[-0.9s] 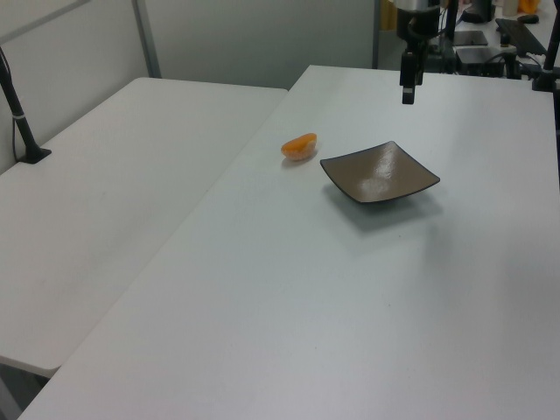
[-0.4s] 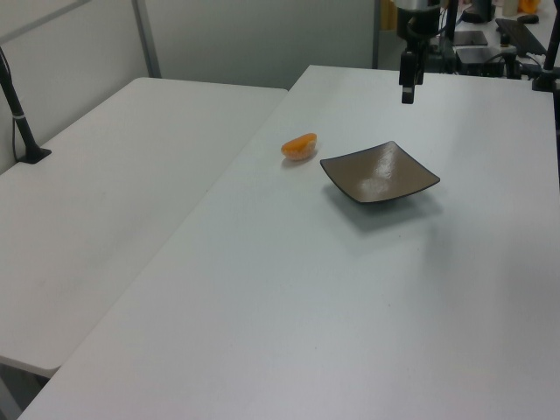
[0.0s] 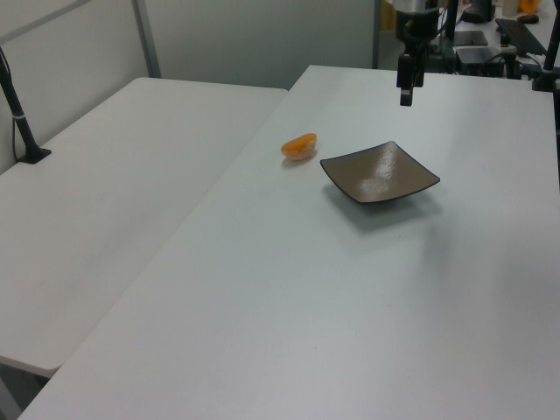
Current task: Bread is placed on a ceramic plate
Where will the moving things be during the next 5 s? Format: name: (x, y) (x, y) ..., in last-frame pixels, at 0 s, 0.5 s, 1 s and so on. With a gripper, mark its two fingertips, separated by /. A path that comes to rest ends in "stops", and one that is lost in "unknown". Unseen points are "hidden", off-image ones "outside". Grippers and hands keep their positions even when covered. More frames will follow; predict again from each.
orange bread roll: (299, 147) (299, 147) (299, 147) (299, 147) (299, 147) (299, 147) (296, 147) (294, 144) (298, 121) (318, 114) (353, 144)
gripper: (416, 88)/(406, 105) (404, 93)/(383, 108) (364, 105)/(328, 108) (335, 108)/(301, 95) (322, 136)/(293, 119) (318, 145)/(291, 127) (313, 151)/(290, 136) (304, 147)/(296, 142) (302, 112)/(294, 105) (325, 105)/(314, 101) (361, 142)/(349, 141)

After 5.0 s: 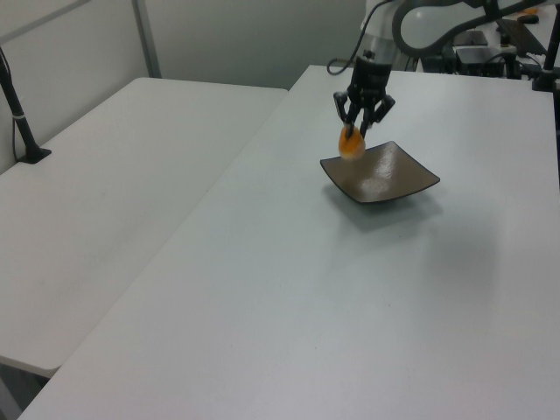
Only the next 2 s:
orange bread roll: (352, 143) (386, 172) (381, 178) (376, 181) (377, 181)
gripper: (360, 140)/(348, 139) (377, 155)/(345, 156) (378, 141)/(344, 144) (403, 115)/(385, 128) (424, 81)/(418, 97)

